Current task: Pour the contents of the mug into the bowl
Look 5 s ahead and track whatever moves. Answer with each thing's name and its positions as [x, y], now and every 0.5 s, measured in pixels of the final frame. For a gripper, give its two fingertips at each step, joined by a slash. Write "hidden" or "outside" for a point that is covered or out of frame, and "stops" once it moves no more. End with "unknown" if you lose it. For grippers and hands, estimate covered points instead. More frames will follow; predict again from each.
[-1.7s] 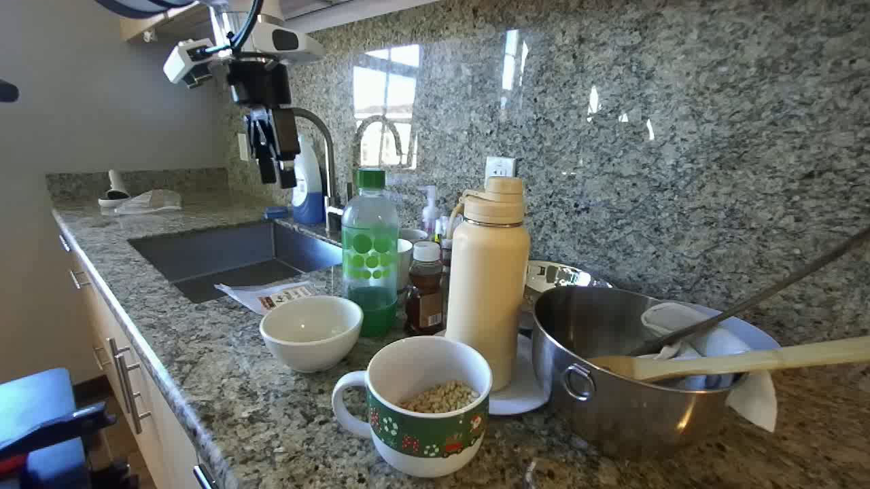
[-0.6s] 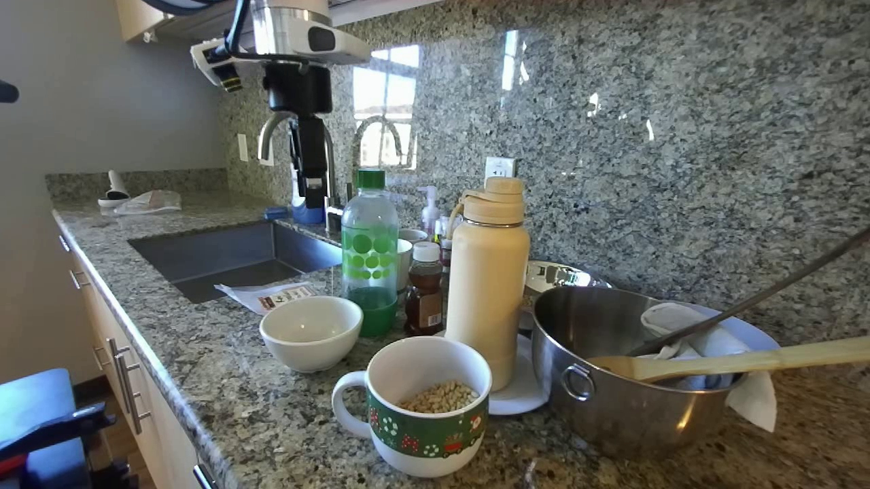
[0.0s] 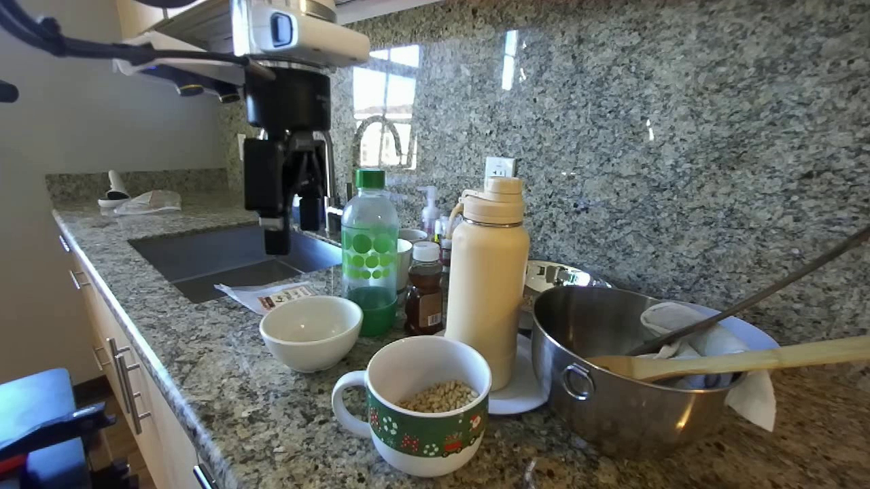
green and white Christmas mug: [419, 406] [419, 406] [419, 406] [419, 406] [419, 406] [419, 406] [426, 409] [431, 409] [436, 410] [450, 412] [453, 412]
small beige food pieces: [436, 403] [436, 403] [436, 403] [436, 403] [436, 403] [436, 403] [442, 407] [447, 409] [451, 410] [462, 413] [467, 413]
gripper: [283, 251]/[310, 229] [244, 292]/[294, 261] [254, 316]/[307, 279] [263, 319]/[312, 281] [276, 339]/[319, 298] [310, 385]/[346, 336] [349, 419]/[381, 364] [366, 429]/[392, 375] [371, 434]/[393, 381] [379, 427]/[388, 403] [386, 418]/[387, 414]

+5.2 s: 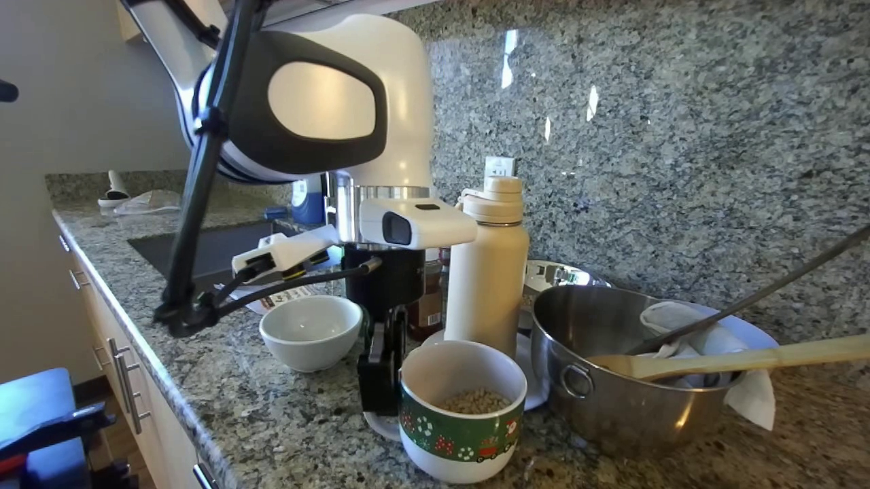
green and white Christmas mug: [454, 412] [426, 407] [397, 397] [364, 350] [347, 312] [340, 288] [327, 288] [312, 293] [296, 288] [281, 270] [270, 261]
small beige food pieces: [469, 412] [442, 407] [419, 403] hidden hidden hidden hidden hidden hidden hidden hidden
gripper: [386, 419]/[387, 415] [370, 425]/[371, 421] [330, 408]/[332, 404] [302, 361]/[303, 359] [287, 320]/[289, 318] [283, 293]/[284, 292] [271, 287]/[272, 286] [251, 295]/[251, 295] [235, 283]/[236, 283] [220, 258]/[220, 259] [206, 244]/[206, 245]

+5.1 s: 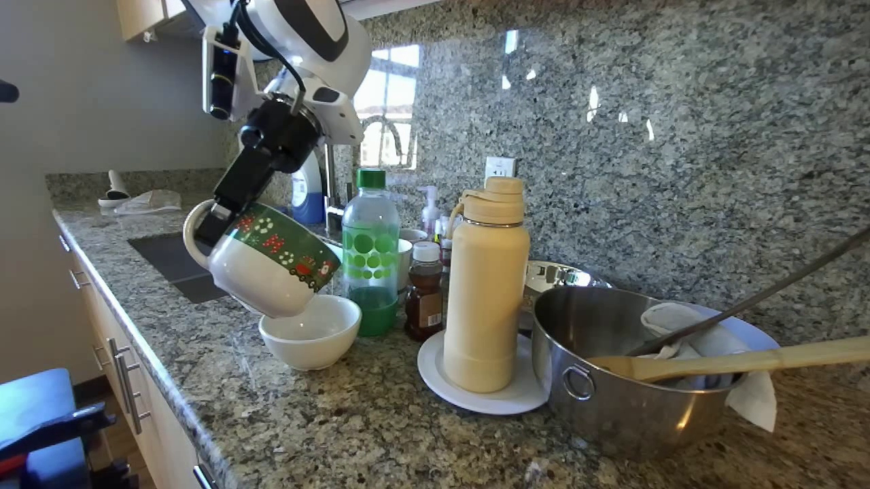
green and white Christmas mug: [268, 259] [268, 256] [273, 259] [275, 257] [276, 255] [275, 252] [265, 247] [249, 228] stops
clear bottle with green dots: [370, 257] [370, 257] [370, 257] [378, 255] [383, 254] [387, 254] [383, 254] [379, 254] [382, 254] stops
gripper: [205, 242]/[205, 244] [208, 232]/[207, 234] [216, 232]/[215, 233] [230, 230]/[229, 232] [238, 230]/[237, 232] [228, 216]/[226, 218] [216, 205]/[214, 207] [199, 185]/[197, 188] [190, 181]/[188, 185] [188, 182]/[186, 185] [202, 180]/[199, 183]

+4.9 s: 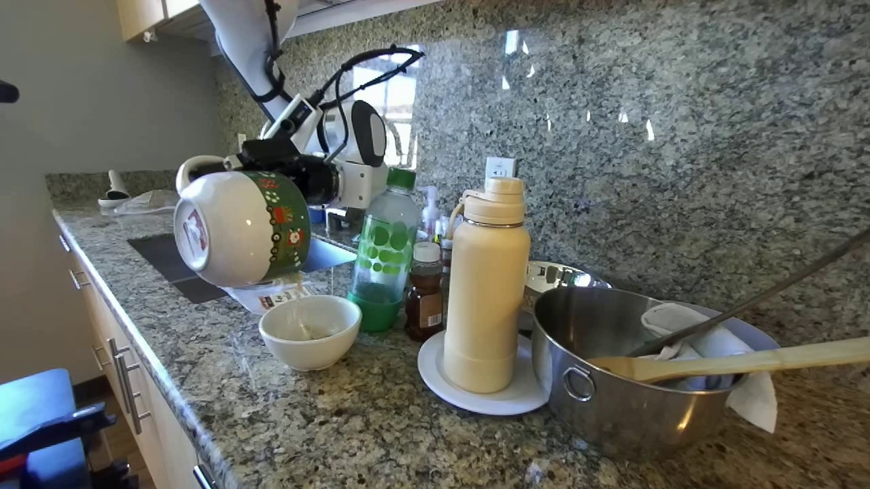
green and white Christmas mug: [241, 225] [251, 225] [259, 224] [260, 215] [265, 214] [275, 222] [292, 240] [290, 242] [298, 266] [307, 291] [317, 316]
clear bottle with green dots: [386, 253] [388, 253] [389, 252] [389, 250] [390, 250] [393, 250] [400, 250] [418, 270] [417, 277] [416, 283] [415, 289]
small beige food pieces: [295, 300] [302, 315] [308, 330] [310, 331] [311, 332] [313, 334] [313, 334] [313, 334] hidden hidden hidden
gripper: [196, 179]/[193, 182] [211, 182]/[208, 185] [215, 179]/[212, 183] [216, 171]/[213, 175] [220, 170]/[217, 174] [229, 178]/[226, 182] [245, 204]/[242, 207] [241, 207]/[238, 210] [223, 223]/[221, 226] [223, 260]/[222, 262] [249, 301]/[250, 302]

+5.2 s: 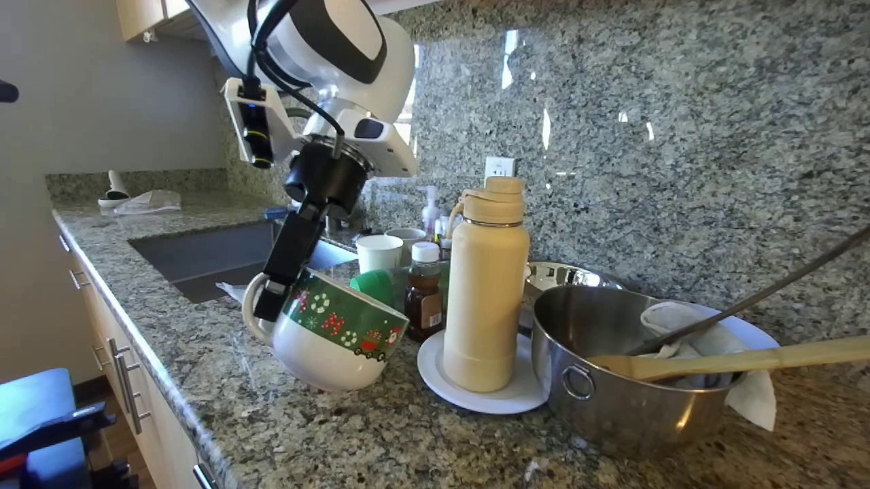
green and white Christmas mug: [332, 329] [362, 352] [368, 371] [369, 380] [369, 390] [370, 397] stops
small beige food pieces: hidden hidden [390, 371] [391, 380] [391, 390] [392, 397] [393, 399] [394, 399] [394, 399] [366, 376] [313, 334]
gripper: [264, 319]/[264, 319] [298, 355]/[298, 353] [305, 380]/[307, 377] [305, 397]/[307, 394] [317, 396]/[319, 393] [311, 410]/[313, 406] [314, 413]/[324, 397] [304, 426]/[333, 380] [300, 409]/[328, 358] [287, 380]/[315, 335] [260, 333]/[282, 300]

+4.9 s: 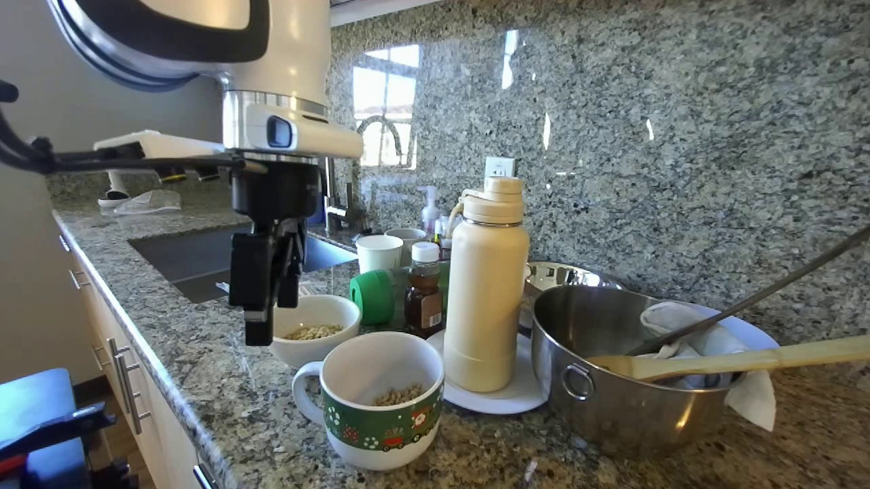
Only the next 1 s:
gripper: [263, 342]/[287, 307] [267, 282]/[264, 259] [282, 244]/[257, 228]

